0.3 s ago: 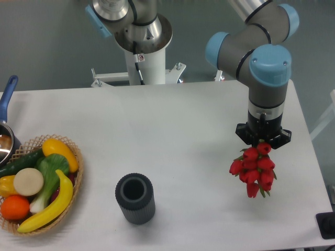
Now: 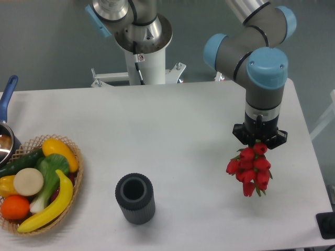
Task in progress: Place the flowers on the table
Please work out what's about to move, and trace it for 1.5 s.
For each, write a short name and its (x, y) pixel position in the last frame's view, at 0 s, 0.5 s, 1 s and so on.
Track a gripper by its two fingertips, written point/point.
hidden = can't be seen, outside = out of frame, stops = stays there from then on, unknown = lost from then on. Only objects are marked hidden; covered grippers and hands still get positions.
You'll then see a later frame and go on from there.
bunch of red tulips: (251, 167) (234, 168) (213, 168) (187, 164)
black robot gripper: (255, 148)/(264, 150) (240, 149)/(248, 151) (219, 150)/(227, 152) (204, 149)/(236, 157)

